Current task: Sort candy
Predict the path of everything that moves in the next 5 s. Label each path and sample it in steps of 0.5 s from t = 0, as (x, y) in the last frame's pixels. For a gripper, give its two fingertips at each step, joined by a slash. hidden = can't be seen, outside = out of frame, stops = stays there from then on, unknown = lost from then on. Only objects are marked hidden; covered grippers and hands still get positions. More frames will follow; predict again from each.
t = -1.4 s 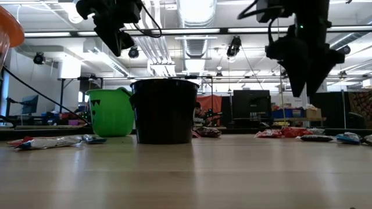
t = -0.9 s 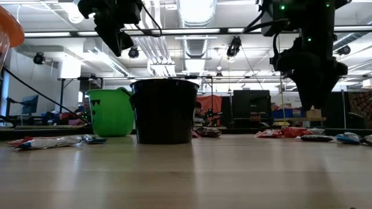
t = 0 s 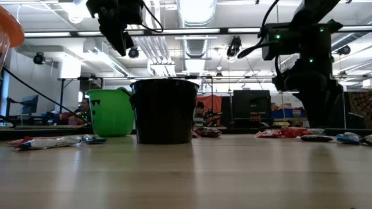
black and white candy packet: (315, 138) (315, 138) (315, 138) (315, 138) (314, 138) (309, 132) (290, 116) (279, 107) (272, 103) (250, 93) (224, 79)
robot's left gripper: (123, 54)/(123, 54) (127, 54)/(127, 54) (127, 54)/(127, 54) (127, 54)/(127, 54) (127, 54)/(127, 54) (127, 54)/(127, 54) (125, 58)/(125, 58) (122, 60)/(122, 60) (118, 64)/(118, 64) (122, 63)/(122, 63) (127, 62)/(127, 62)
robot's right gripper: (314, 129)/(321, 128) (319, 140)/(325, 140) (316, 140)/(322, 141) (320, 145)/(326, 145) (320, 147)/(324, 147) (320, 145)/(320, 145) (297, 123)/(297, 123) (282, 111)/(282, 112) (281, 110)/(281, 110) (252, 92)/(252, 93) (224, 83)/(224, 84)

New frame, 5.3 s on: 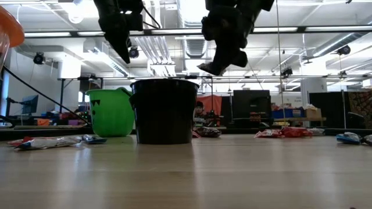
black and white candy packet: (212, 69) (203, 57) (190, 58) (169, 51) (167, 48) (169, 50) (166, 58) (159, 46) (156, 35) hidden hidden
robot's left gripper: (128, 62)/(128, 62) (129, 62)/(129, 62) (126, 62)/(126, 62) (119, 63)/(119, 63) (119, 63)/(119, 63) (119, 63)/(119, 63) (119, 63)/(119, 63) (119, 63)/(119, 63) (119, 63)/(119, 63) (120, 63)/(120, 63) (127, 57)/(127, 57)
robot's right gripper: (213, 72)/(213, 73) (209, 66)/(209, 66) (191, 62)/(191, 62) (170, 54)/(170, 54) (167, 49)/(168, 51) (170, 52)/(170, 53) (168, 60)/(168, 62) (164, 60)/(165, 62) (165, 41)/(167, 47) (184, 57)/(189, 62) (210, 72)/(215, 75)

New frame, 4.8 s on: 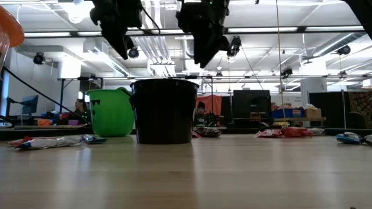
brown candy packet: (208, 132) (208, 132) (208, 132) (208, 132) (208, 132) (208, 132) (208, 132) (208, 132) (209, 132) (210, 126) (212, 103)
robot's left gripper: (125, 58)/(125, 58) (127, 57)/(127, 57) (127, 57)/(127, 57) (127, 57)/(127, 57) (130, 56)/(130, 56) stops
robot's right gripper: (198, 64)/(202, 67) (220, 83)/(225, 84) (208, 86)/(214, 88) (204, 90)/(211, 92) (206, 102)/(212, 105) (206, 114)/(212, 117) (202, 123)/(208, 126) (205, 129)/(211, 131) (206, 137)/(211, 139) (209, 133)/(210, 133) (210, 105)/(210, 105)

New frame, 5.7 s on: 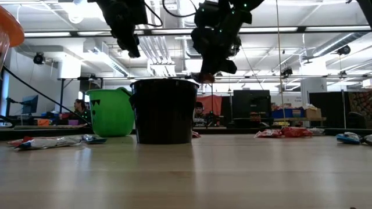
brown candy packet: (202, 78) (191, 55) (185, 43) (178, 29) (177, 26) (176, 23) (174, 20) (171, 18) (171, 19) (169, 22) (157, 38)
robot's left gripper: (138, 56)/(138, 54) (149, 44)/(146, 38) (156, 29)/(152, 21) (162, 28)/(159, 19) (169, 26)/(166, 16) (170, 25)/(166, 14) (170, 20)/(166, 9) (171, 15)/(168, 10) (170, 14)/(170, 13) (166, 18)/(166, 18) (155, 38)/(154, 36)
robot's right gripper: (201, 80)/(201, 80) (188, 56)/(188, 57) (182, 45)/(182, 45) (175, 31)/(175, 31) (174, 29)/(174, 29) (170, 24)/(170, 25) (169, 21)/(169, 22) (166, 18)/(167, 19) (169, 11)/(171, 22) outside/(195, 12) (200, 11)/(205, 22)

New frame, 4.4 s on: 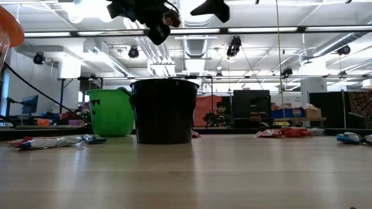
brown candy packet: (171, 19) (159, 35) (152, 50) hidden hidden hidden hidden hidden hidden hidden hidden
robot's left gripper: (169, 13)/(168, 13) (158, 37)/(158, 35) (155, 39)/(153, 34) (159, 48)/(157, 41) (163, 47)/(161, 40) (163, 33)/(161, 27) (157, 19)/(154, 13) (155, 16)/(152, 10) stops
robot's right gripper: outside/(191, 14) (199, 8)/(204, 19) (202, 18)/(208, 28) (206, 25)/(212, 34) (219, 43)/(226, 48) (222, 72)/(231, 74) (230, 80)/(240, 82) (242, 92)/(255, 92) (253, 103)/(268, 102) (255, 115)/(270, 114) (259, 126)/(275, 126)

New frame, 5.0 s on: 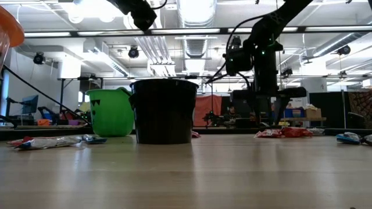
red candy packet: (268, 134) (268, 134) (268, 134) (268, 134) (269, 134) (268, 134) (269, 134) (267, 117) (260, 97) (242, 77) (209, 41)
robot's left gripper: (154, 16)/(150, 11) (154, 17)/(150, 11) (153, 17)/(149, 12) (153, 17)/(149, 12) (152, 18)/(147, 13) (152, 18)/(147, 13) (152, 21)/(148, 16) (152, 25)/(148, 20) (156, 23)/(152, 18) (161, 18)/(159, 13) (165, 13)/(163, 7)
robot's right gripper: (259, 126)/(275, 126) (254, 124)/(269, 124) (263, 126)/(278, 126) (259, 128)/(274, 129) (262, 139)/(277, 138) (267, 139)/(271, 139) (268, 137)/(268, 137) (269, 123)/(269, 123) (260, 96)/(260, 96) (240, 79)/(240, 80) (205, 39)/(205, 39)

